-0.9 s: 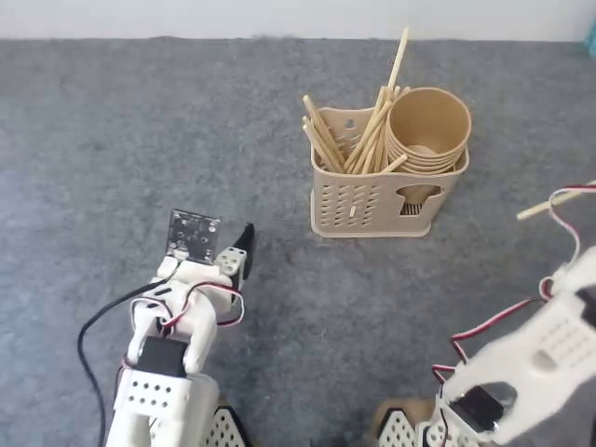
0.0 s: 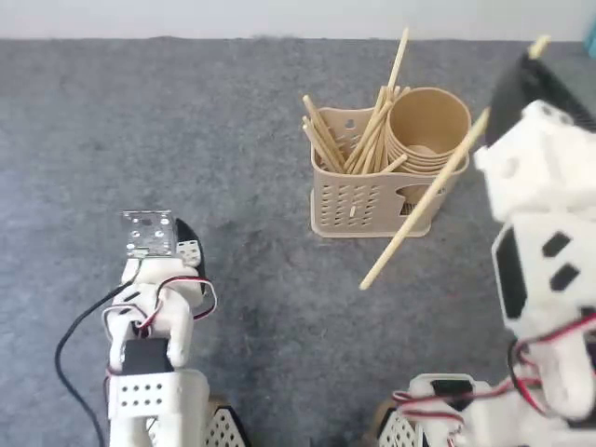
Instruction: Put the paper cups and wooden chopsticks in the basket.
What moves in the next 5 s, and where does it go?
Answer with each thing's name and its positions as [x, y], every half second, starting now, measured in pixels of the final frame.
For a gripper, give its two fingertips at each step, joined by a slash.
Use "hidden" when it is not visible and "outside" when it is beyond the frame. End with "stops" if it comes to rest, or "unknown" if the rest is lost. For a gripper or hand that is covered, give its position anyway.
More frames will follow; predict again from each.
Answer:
wooden chopstick: [452, 166] [433, 184] [390, 180] [423, 223] [431, 183] [403, 103] [367, 149] [368, 163] [368, 171] stops
left gripper: [178, 219]/[172, 221] [171, 221]/[167, 221] [175, 230]/[170, 231] [175, 230]/[170, 231] [174, 226]/[169, 227] [174, 221]/[169, 221] [178, 217]/[171, 217] [192, 218]/[186, 218] [200, 219]/[195, 219] [200, 234]/[195, 234] [199, 269]/[193, 269]
right gripper: [525, 54]/[536, 58] [498, 69]/[509, 75] [432, 52]/[442, 59] [469, 119]/[481, 124] [480, 97]/[492, 101] [453, 10]/[466, 12] [433, 51]/[454, 53] [463, 149]/[474, 150] [460, 233]/[465, 232] [431, 280]/[437, 279] [437, 304]/[443, 304]

